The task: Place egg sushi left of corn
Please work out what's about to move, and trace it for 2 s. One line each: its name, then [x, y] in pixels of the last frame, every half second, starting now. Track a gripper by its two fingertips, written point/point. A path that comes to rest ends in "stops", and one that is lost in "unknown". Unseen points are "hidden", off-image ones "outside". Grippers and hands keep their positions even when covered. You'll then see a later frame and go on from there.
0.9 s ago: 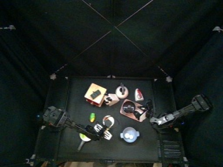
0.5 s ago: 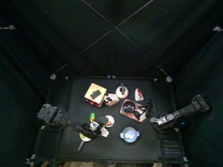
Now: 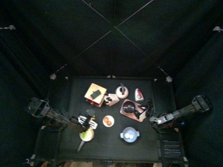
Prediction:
left gripper: [88, 115]/[92, 118] [81, 112]/[84, 115] [78, 110]/[81, 114] [80, 110]/[82, 114] [81, 110]/[83, 115]
right gripper: [134, 112]/[139, 106] [133, 112]/[138, 106] [131, 112]/[137, 106] [130, 112]/[136, 106] [129, 113]/[135, 106]

